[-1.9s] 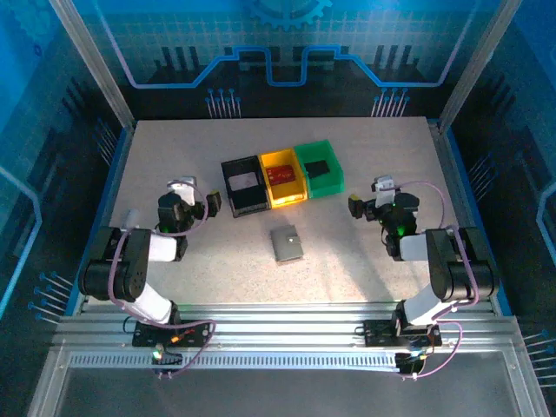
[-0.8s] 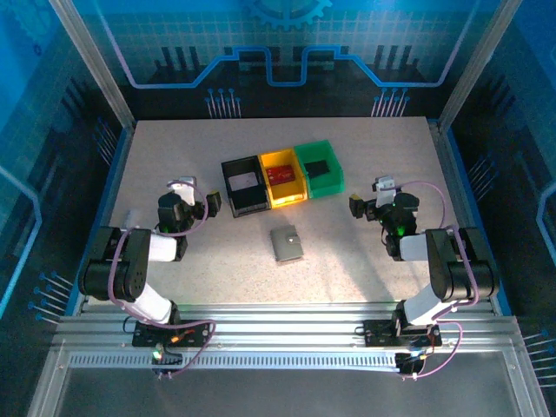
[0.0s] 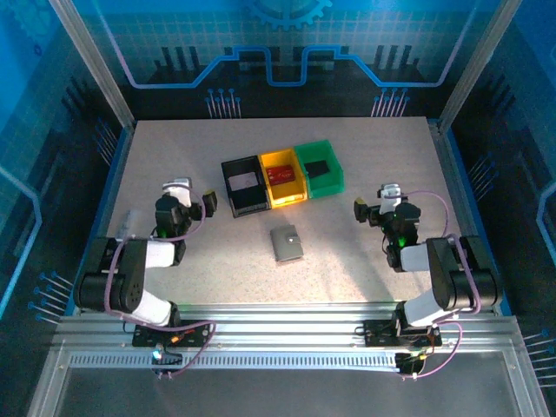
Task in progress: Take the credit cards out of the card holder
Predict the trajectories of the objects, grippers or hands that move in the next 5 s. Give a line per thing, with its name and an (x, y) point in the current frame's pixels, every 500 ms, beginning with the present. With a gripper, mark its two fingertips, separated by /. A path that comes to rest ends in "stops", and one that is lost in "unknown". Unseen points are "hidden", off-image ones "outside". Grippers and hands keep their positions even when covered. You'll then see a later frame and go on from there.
robot's left gripper: (181, 191)/(209, 191) (164, 181)/(191, 170) (184, 201)/(204, 184) (205, 223)/(230, 210) (217, 244)/(244, 233) (217, 255)/(244, 243) (222, 256)/(249, 245) (226, 258)/(253, 246) (227, 259)/(254, 248) (229, 260)/(256, 249) (231, 262)/(258, 251)
robot's right gripper: (360, 198)/(389, 194) (372, 167)/(402, 170) (346, 169)/(373, 172) (310, 222)/(336, 217) (296, 242)/(320, 235) (291, 245)/(311, 239) (284, 246)/(301, 240) (286, 244)/(297, 240) (289, 241)/(298, 238) (292, 239)/(295, 238) (293, 241)/(293, 241)

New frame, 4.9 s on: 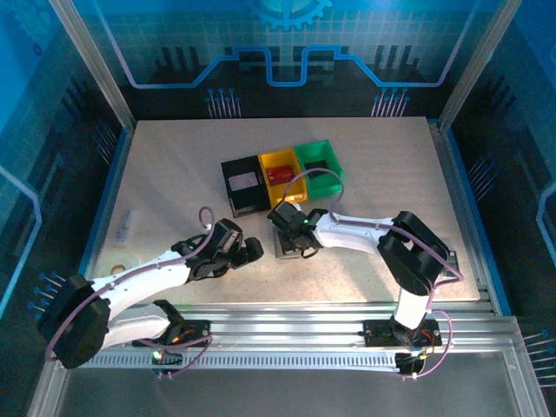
grey card holder: (288, 242) (283, 250) (277, 255) (271, 256) (271, 256) (276, 256) stops
robot's left gripper: (230, 262)/(257, 251) (233, 263)/(259, 252) (240, 265)/(266, 254) (240, 265)/(268, 255) (240, 265)/(268, 255) (243, 265)/(270, 255) (243, 264)/(271, 253) (245, 259)/(273, 249) (250, 258)/(280, 251) (253, 259)/(284, 254) (259, 261)/(289, 256)
robot's right gripper: (294, 240)/(294, 240) (289, 249)/(289, 249) (284, 251)/(284, 251) (278, 249)/(278, 249) (283, 248)/(283, 248) (292, 247)/(292, 247) (297, 247)/(299, 247) (302, 250)/(309, 251) (304, 248)/(314, 248) (306, 249)/(313, 249) (304, 250)/(309, 250)

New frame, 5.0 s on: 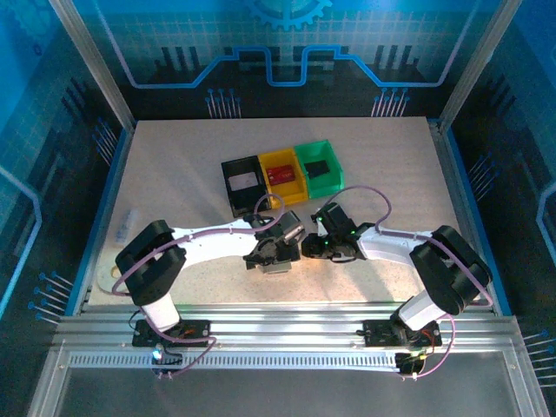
grey card holder: (277, 255) (276, 255) (275, 255) (275, 255) (275, 254) (275, 252) (273, 249) (272, 247) (271, 247) (268, 248) (266, 249)
robot's left gripper: (259, 261)/(289, 256) (258, 264)/(288, 258) (260, 263)/(287, 258) (261, 263)/(287, 258) (261, 261)/(283, 257) (260, 261)/(280, 254) (254, 259)/(274, 249) (244, 262)/(264, 251) (239, 263)/(262, 251) (234, 265)/(257, 253) (232, 264)/(256, 251)
robot's right gripper: (304, 250)/(309, 250) (303, 250)/(306, 250) (303, 251)/(305, 251) (304, 251)/(304, 251) (305, 253)/(305, 253) (309, 247)/(309, 247) (312, 243)/(312, 243) (309, 236)/(309, 236) (299, 237)/(299, 237) (291, 235)/(291, 235) (282, 235)/(282, 235)

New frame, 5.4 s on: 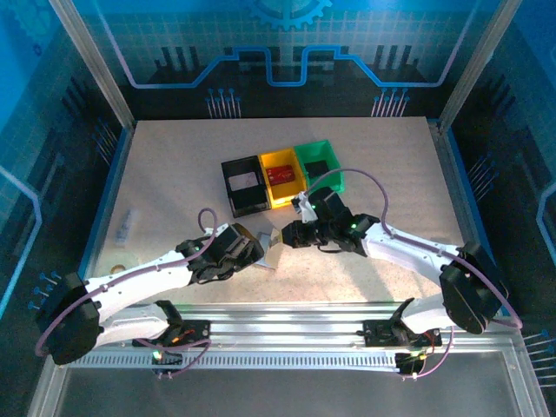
grey card holder: (264, 249) (271, 250) (278, 250) (280, 250) stops
robot's left gripper: (232, 264)/(256, 251) (231, 265)/(256, 252) (233, 266)/(258, 253) (232, 268)/(257, 254) (232, 268)/(258, 254) (243, 260)/(267, 247) (257, 256)/(278, 245) (262, 253)/(281, 245) stops
robot's right gripper: (282, 237)/(282, 237) (310, 243)/(310, 243) (329, 247)/(329, 247) (327, 241)/(336, 242) (323, 235)/(333, 236) (327, 239)/(327, 239) (328, 242)/(328, 242) stops

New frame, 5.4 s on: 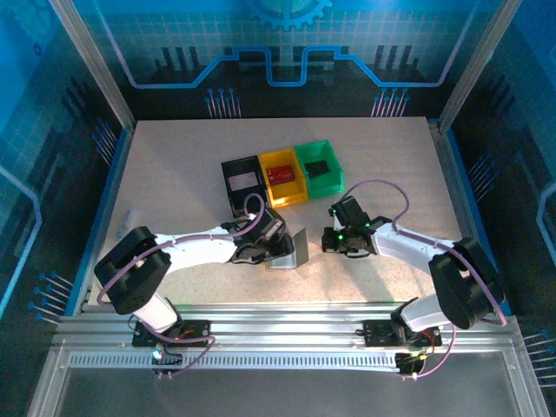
robot's left gripper: (270, 253)/(288, 248) (276, 251)/(292, 246) (287, 247)/(303, 241) (304, 242)/(320, 236) (307, 245)/(323, 239) (305, 241)/(323, 234) (274, 245)/(292, 238) (262, 255)/(280, 248) (252, 259)/(268, 253) (252, 261)/(267, 256) (252, 263)/(265, 258)
robot's right gripper: (325, 244)/(325, 244) (324, 245)/(324, 245) (323, 247)/(323, 247) (325, 246)/(325, 246) (329, 246)/(329, 246) (334, 242)/(344, 243) (321, 238)/(330, 239) (300, 242)/(305, 242) (289, 247)/(293, 247) (288, 249)/(292, 250) (288, 251)/(293, 252)

